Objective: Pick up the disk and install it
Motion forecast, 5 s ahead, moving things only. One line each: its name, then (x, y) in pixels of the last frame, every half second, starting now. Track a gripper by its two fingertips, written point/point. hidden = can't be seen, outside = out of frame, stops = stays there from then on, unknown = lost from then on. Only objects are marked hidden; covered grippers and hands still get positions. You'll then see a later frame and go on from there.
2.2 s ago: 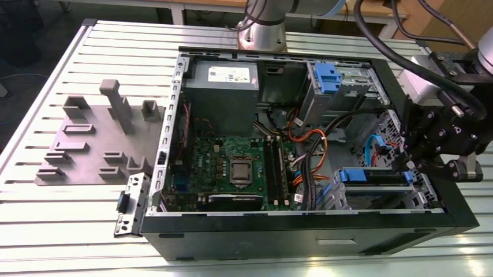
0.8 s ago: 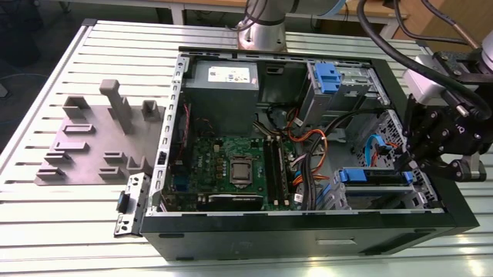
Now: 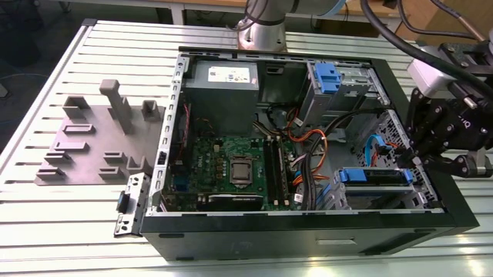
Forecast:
gripper: (405, 164)/(405, 164) (404, 161)/(404, 161) (402, 157)/(403, 157) (402, 154)/(403, 154) (404, 151)/(404, 151) (404, 149)/(404, 149) (405, 149)/(405, 149) (406, 148)/(407, 149) (404, 143)/(408, 150) stops

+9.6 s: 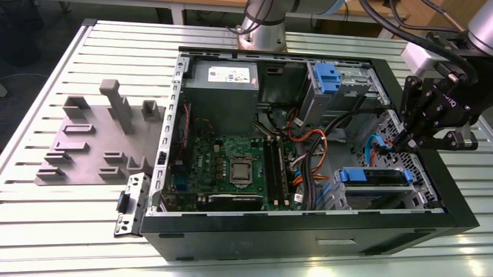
gripper: (400, 146)/(402, 149) (400, 146)/(402, 149) (400, 146)/(402, 149) (400, 148)/(402, 151) (400, 151)/(402, 155) (400, 154)/(402, 157) (399, 155)/(401, 159) stops

